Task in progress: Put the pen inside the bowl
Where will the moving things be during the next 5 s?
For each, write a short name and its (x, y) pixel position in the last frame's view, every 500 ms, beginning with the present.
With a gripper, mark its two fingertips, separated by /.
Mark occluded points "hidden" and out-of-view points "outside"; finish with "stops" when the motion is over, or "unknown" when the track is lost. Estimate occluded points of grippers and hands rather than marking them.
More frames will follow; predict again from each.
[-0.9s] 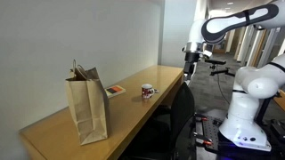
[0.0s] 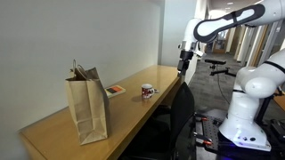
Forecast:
black and white marker pen: (153, 91) (153, 91) (153, 91) (153, 91) (153, 90) (153, 90) (156, 87) (162, 81) (162, 79) (158, 80) (155, 81)
gripper: (183, 75)/(179, 77) (172, 75)/(169, 77) (164, 81)/(160, 84) (159, 85)/(156, 88) (157, 88)/(155, 90) (156, 90)/(156, 91) (160, 88)/(160, 89) (168, 80)/(168, 80) (167, 77)/(167, 78) (162, 79)/(162, 79) (159, 79)/(158, 80)

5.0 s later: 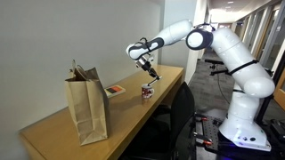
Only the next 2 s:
black and white marker pen: (155, 81) (152, 85) (149, 88) stops
gripper: (159, 79)/(158, 80) (156, 80)/(156, 82) (148, 70)/(147, 74) (149, 64)/(147, 66) (155, 66)/(150, 67)

